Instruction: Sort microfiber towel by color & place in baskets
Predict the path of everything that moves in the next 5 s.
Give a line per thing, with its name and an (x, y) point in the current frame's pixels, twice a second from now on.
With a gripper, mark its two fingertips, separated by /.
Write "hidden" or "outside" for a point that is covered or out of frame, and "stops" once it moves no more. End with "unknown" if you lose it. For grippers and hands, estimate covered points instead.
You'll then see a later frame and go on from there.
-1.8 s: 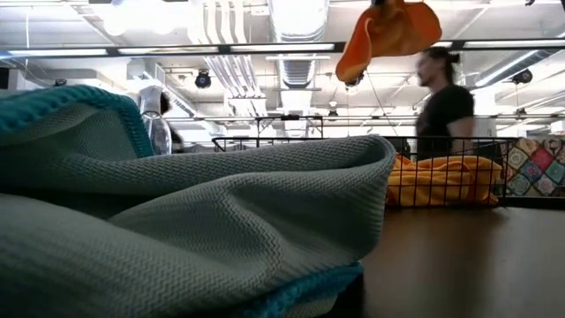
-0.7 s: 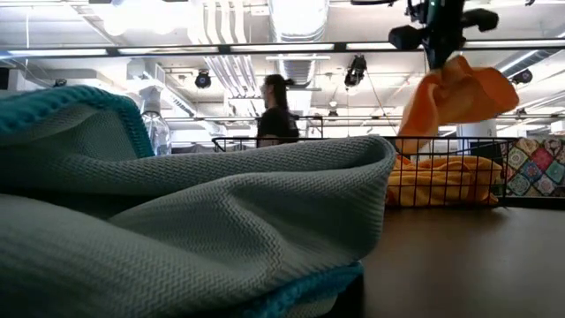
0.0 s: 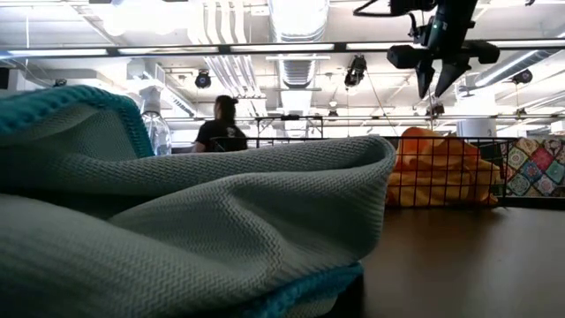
right gripper: (421, 99)/(437, 97) (358, 49)/(367, 64) outside outside outside outside outside outside (283, 13)/(328, 64) (288, 53)/(335, 103) (284, 89)/(331, 140)

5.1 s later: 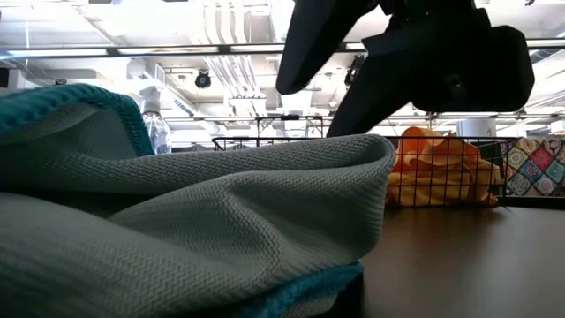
light blue towel with teal trim: (172, 216) (124, 225) (117, 226) (113, 195) (110, 163) (141, 163) (199, 119) (172, 102) (214, 88) (258, 71) (290, 68)
right gripper: (282, 92)/(328, 144) (137, 181)/(243, 305) (141, 208)/(216, 309) (161, 121)/(202, 177) (181, 34)/(187, 44) outside outside outside outside outside (292, 0)/(295, 4)

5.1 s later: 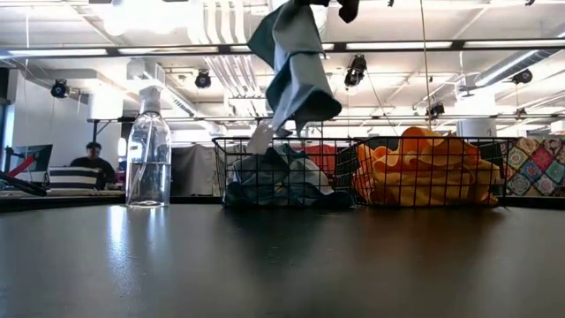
light blue towel with teal trim: (295, 69) (303, 69) (304, 81) (310, 155) (311, 170) stops
right gripper: (292, 0)/(295, 4) (297, 7)/(299, 11) (299, 17)/(302, 20) (296, 18)/(307, 25) (281, 4)/(283, 11) outside outside outside outside outside outside

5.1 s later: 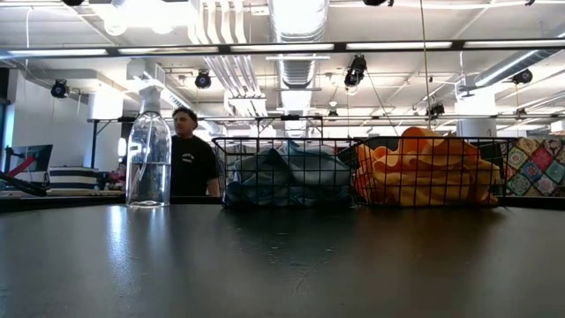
right gripper: outside outside outside outside (446, 0)/(425, 22) (447, 6)/(429, 31) (447, 12)/(433, 38) (447, 13)/(433, 39) (448, 11)/(433, 38) (448, 9)/(433, 36) (451, 8)/(437, 33)
left gripper: outside outside outside outside (64, 0)/(94, 17) (68, 10)/(96, 35) (72, 24)/(99, 54) (72, 35)/(99, 62) (71, 42)/(99, 66) stops

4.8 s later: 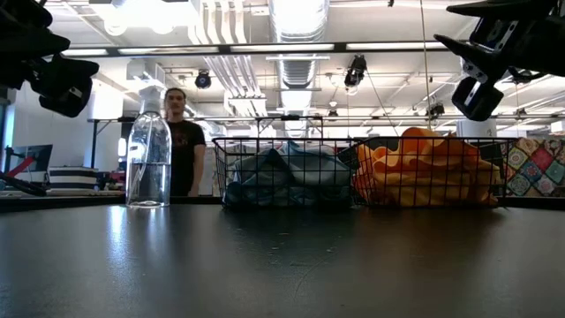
right gripper: (447, 9)/(433, 35) (456, 6)/(441, 29) (466, 3)/(449, 23) (482, 0)/(460, 12) (484, 0)/(465, 15) (476, 14)/(461, 33) stops

